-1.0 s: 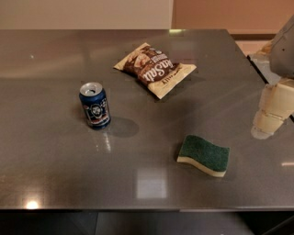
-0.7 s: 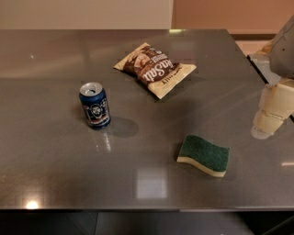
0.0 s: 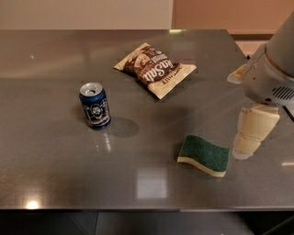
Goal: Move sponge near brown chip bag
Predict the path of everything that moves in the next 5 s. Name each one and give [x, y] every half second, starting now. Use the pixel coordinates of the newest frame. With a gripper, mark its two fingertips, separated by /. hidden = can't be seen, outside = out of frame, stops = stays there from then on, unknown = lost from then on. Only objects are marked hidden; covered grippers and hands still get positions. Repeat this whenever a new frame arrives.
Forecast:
green and yellow sponge: [204, 156] [204, 156] [204, 156] [204, 156] [204, 156] [205, 141] [204, 114] [198, 87] [192, 72] [188, 77] [183, 82]
robot gripper: [241, 155]/[230, 79] [229, 175]/[218, 100] [220, 190]/[209, 115] [213, 188]/[205, 124] [208, 173]/[203, 136] [208, 155]/[205, 122] [207, 127]/[206, 97] [200, 99]/[202, 71] [191, 84]/[197, 57] [187, 87]/[193, 63] [182, 92]/[187, 69]

